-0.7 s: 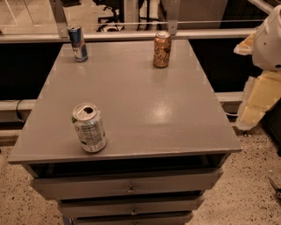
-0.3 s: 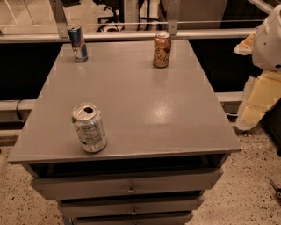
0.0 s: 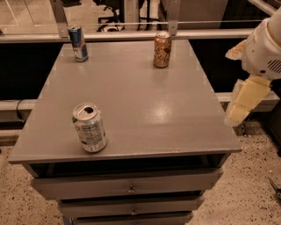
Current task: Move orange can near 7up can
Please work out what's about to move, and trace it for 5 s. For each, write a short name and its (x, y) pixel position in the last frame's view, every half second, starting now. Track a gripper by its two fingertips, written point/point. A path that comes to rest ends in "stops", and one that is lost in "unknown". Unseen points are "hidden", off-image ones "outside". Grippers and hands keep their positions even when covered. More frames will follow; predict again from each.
robot gripper: (229, 123)/(227, 56) (212, 112)/(216, 56) (201, 106)/(210, 58) (195, 101)/(207, 57) (183, 84)/(201, 43) (170, 74)/(192, 35) (164, 66)/(183, 36) (160, 60)/(174, 41) (157, 54)/(164, 45) (153, 54)/(160, 46) (152, 55)/(159, 46)

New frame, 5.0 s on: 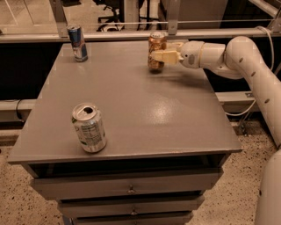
orange can: (157, 51) (156, 50) (154, 49) (137, 54) (127, 69) (123, 89) (124, 100) (123, 108) (119, 112) (117, 111) (117, 111)
robot gripper: (152, 55)/(159, 46) (152, 55)/(159, 44) (150, 54)/(155, 44) (134, 61)/(140, 47) (125, 78)/(130, 61) (123, 98)/(127, 79) (124, 111)/(128, 90) (124, 118)/(127, 97) (121, 122)/(123, 101) (120, 127)/(123, 96) (135, 126)/(131, 79)

